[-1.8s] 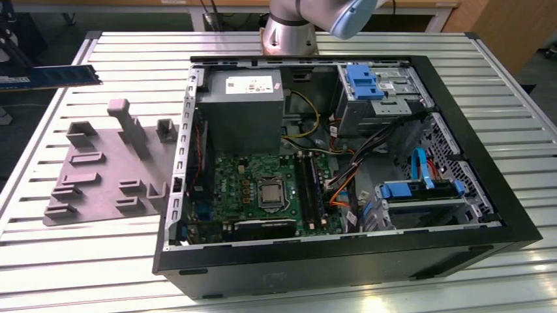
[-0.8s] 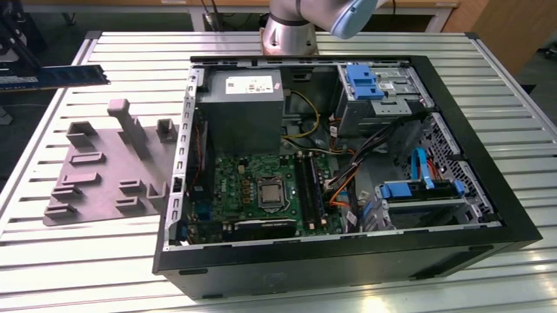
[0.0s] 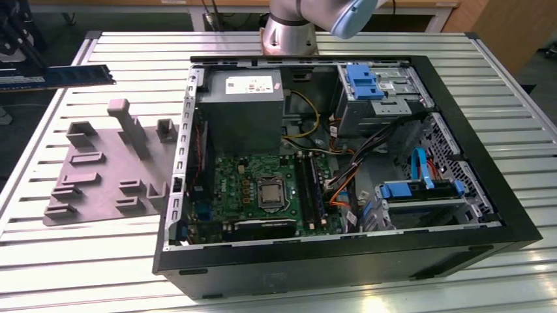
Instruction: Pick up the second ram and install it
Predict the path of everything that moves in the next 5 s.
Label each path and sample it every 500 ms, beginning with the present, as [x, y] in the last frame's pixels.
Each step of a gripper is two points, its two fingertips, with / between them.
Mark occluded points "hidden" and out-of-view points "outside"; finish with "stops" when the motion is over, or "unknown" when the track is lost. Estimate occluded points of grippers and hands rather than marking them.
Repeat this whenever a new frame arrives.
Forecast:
blue RAM stick: [44, 78] [49, 78] [53, 77] [57, 77] [62, 77] [66, 77] [71, 77] [75, 77] [80, 77] [84, 77] [89, 77]
gripper: [36, 80]/[36, 81] [41, 80]/[40, 81] [45, 80]/[44, 81] [49, 80]/[49, 81] [54, 80]/[53, 81] [58, 80]/[58, 81] [62, 80]/[62, 81] [67, 79]/[66, 81] [71, 79]/[71, 80] [75, 79]/[75, 80] [79, 79]/[79, 80]

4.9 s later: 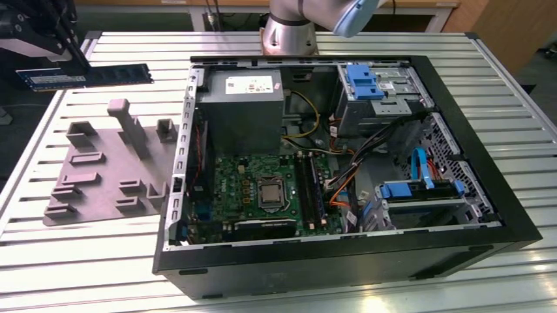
blue RAM stick: [88, 77] [92, 77] [95, 77] [99, 76] [104, 76] [107, 76] [111, 76] [116, 76] [120, 76] [125, 76] [130, 76]
gripper: [79, 79]/[78, 80] [82, 79]/[82, 80] [86, 79]/[86, 80] [90, 79]/[89, 80] [94, 79]/[94, 80] [99, 78]/[98, 80] [103, 78]/[102, 80] [107, 78]/[107, 79] [111, 78]/[111, 79] [115, 78]/[115, 79] [120, 78]/[120, 79]

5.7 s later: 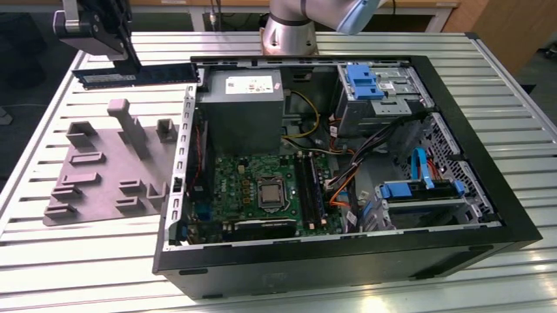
blue RAM stick: [138, 76] [142, 76] [147, 76] [151, 76] [154, 76] [158, 76] [161, 75] [165, 75] [169, 75] [173, 75] [178, 75]
gripper: [129, 78]/[129, 79] [134, 77]/[134, 79] [139, 77]/[139, 78] [143, 77]/[143, 78] [146, 77]/[146, 78] [150, 77]/[150, 78] [154, 77]/[153, 78] [158, 77]/[158, 78] [162, 77]/[162, 78] [166, 77]/[166, 78] [170, 76]/[170, 78]

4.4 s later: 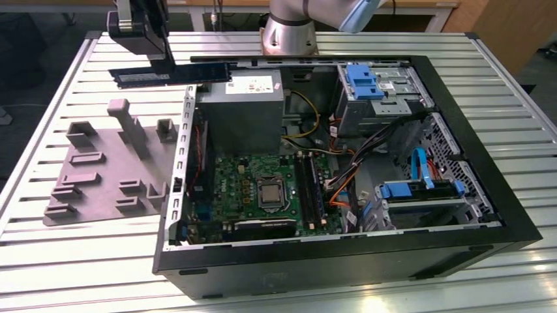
blue RAM stick: [172, 75] [177, 75] [182, 75] [187, 75] [193, 75] [198, 75] [204, 75] [209, 75] [215, 75] [220, 75] [225, 75]
gripper: [165, 77]/[165, 78] [169, 76]/[169, 78] [174, 76]/[174, 77] [179, 76]/[179, 77] [185, 76]/[185, 77] [191, 76]/[191, 77] [196, 76]/[196, 77] [202, 76]/[202, 77] [208, 75]/[208, 77] [214, 75]/[214, 76] [219, 75]/[219, 77]

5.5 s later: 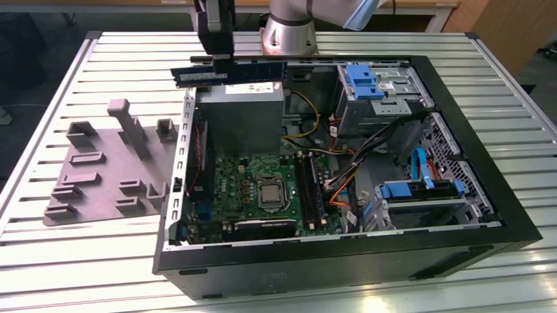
blue RAM stick: [230, 75] [235, 75] [239, 75] [241, 76] [243, 77] [246, 77] [248, 80] [250, 82] [252, 85] [253, 88] [255, 90]
gripper: [224, 76]/[224, 77] [229, 76]/[229, 77] [234, 76]/[234, 77] [238, 76]/[238, 77] [240, 77]/[240, 78] [242, 79]/[242, 80] [244, 81]/[244, 82] [246, 84]/[246, 85] [247, 87]/[248, 88] [249, 89]/[249, 90] [250, 91]/[251, 92]

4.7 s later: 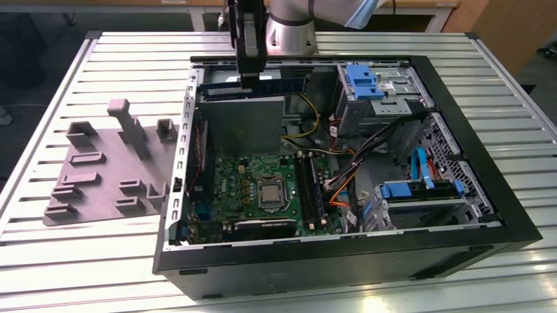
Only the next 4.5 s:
blue RAM stick: [254, 90] [255, 91] [256, 92] [257, 93] [259, 95] [260, 96] [261, 98] [262, 99] stops
gripper: [250, 90]/[250, 91] [251, 92]/[251, 93] [252, 93]/[252, 94] [253, 95]/[253, 96] [254, 96]/[255, 97] [256, 97]/[256, 98] [256, 99]/[256, 100] [257, 100]/[258, 101] stops

